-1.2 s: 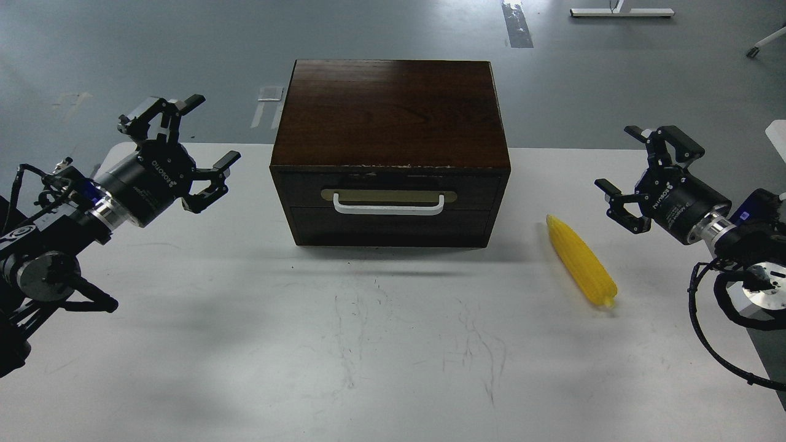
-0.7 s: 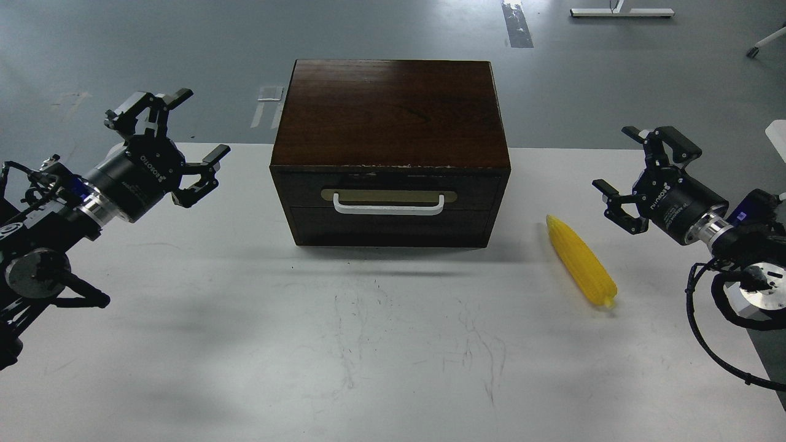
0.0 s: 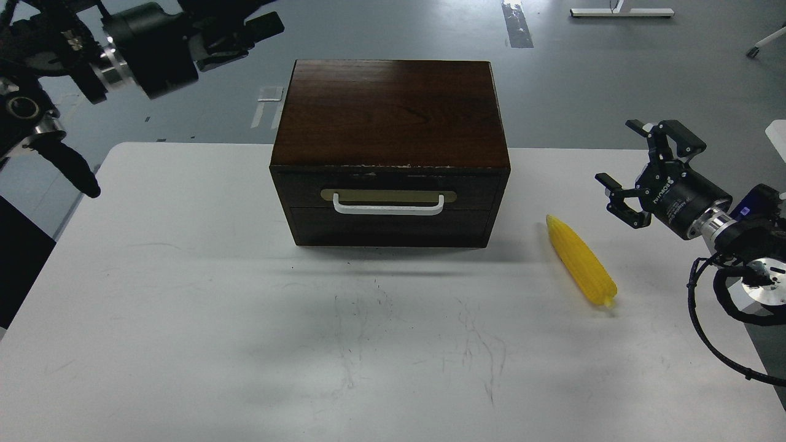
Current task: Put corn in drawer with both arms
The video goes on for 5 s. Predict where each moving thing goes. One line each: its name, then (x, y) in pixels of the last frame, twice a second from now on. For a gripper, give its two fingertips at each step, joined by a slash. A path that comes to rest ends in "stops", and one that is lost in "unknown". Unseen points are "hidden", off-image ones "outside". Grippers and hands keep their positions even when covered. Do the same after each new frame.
wooden drawer with white handle: (389, 196) (389, 196) (389, 196) (389, 196) (389, 196) (389, 196) (389, 200) (390, 214) (391, 226) stops
robot's left gripper: outside/(289, 12) (470, 179)/(448, 124) (425, 233)/(418, 177) (410, 246)/(404, 191) (408, 247)/(402, 194) (395, 254)/(389, 202) (396, 276)/(394, 222) (413, 312)/(418, 254) (414, 346)/(425, 284) (433, 316)/(439, 250) (463, 66)/(437, 94)

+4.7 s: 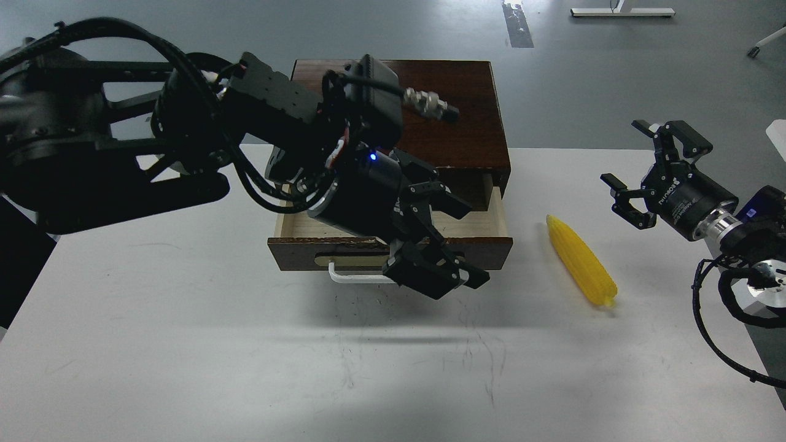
yellow corn cob: (582, 260) (582, 260) (582, 260) (582, 260) (582, 260) (585, 194) (505, 109) (390, 136) (383, 195) (389, 206) (402, 221)
robot's left gripper: (485, 274)/(468, 212) outside/(339, 51) (180, 42)/(218, 97) (187, 61)/(223, 113) (188, 57)/(225, 110) (188, 57)/(225, 110) (186, 55)/(224, 108) (182, 51)/(220, 104) (177, 46)/(216, 101) stops
robot's right gripper: (637, 124)/(606, 173) (638, 130)/(609, 179) (623, 165)/(630, 204) (595, 243)/(630, 245) (578, 263)/(595, 261) (585, 249)/(587, 248) (527, 82)/(529, 80) (396, 151)/(397, 147) (403, 206)/(405, 194) (407, 226)/(413, 190) (377, 192)/(395, 140)

